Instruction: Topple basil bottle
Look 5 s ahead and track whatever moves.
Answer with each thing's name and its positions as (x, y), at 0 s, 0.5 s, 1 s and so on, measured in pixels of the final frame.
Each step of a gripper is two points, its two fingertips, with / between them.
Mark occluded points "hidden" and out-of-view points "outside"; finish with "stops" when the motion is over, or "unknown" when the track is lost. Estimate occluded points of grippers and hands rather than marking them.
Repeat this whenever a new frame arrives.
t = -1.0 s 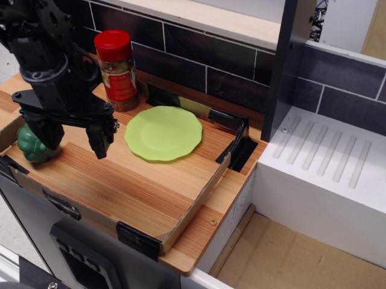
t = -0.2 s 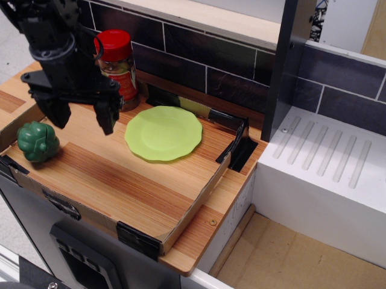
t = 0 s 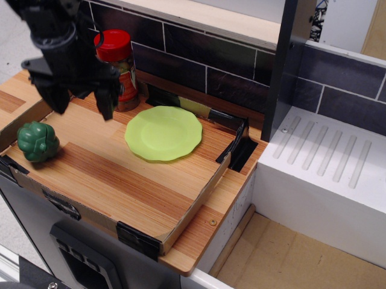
basil bottle with red cap and label: (118, 71) (118, 71) (118, 71) (118, 71) (118, 71) (114, 69) (99, 61) (111, 67) (163, 100) (200, 114) (209, 121)
black robot gripper: (61, 113)/(108, 120) (73, 80)/(120, 89) (81, 56)/(128, 66) (84, 50)/(130, 59) (86, 51)/(132, 61) (85, 51)/(128, 60) (71, 46)/(112, 55) (78, 46)/(124, 52) (129, 78)/(175, 85) (167, 95)/(212, 103) (177, 101)/(221, 110)

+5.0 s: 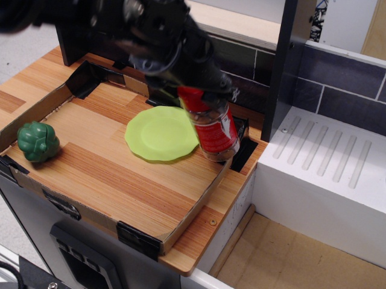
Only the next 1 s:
basil bottle with red cap and label: (209, 121) (195, 140) (185, 154)
black robot gripper: (177, 101)/(221, 110) (163, 135)/(195, 155) (153, 158)/(178, 185)

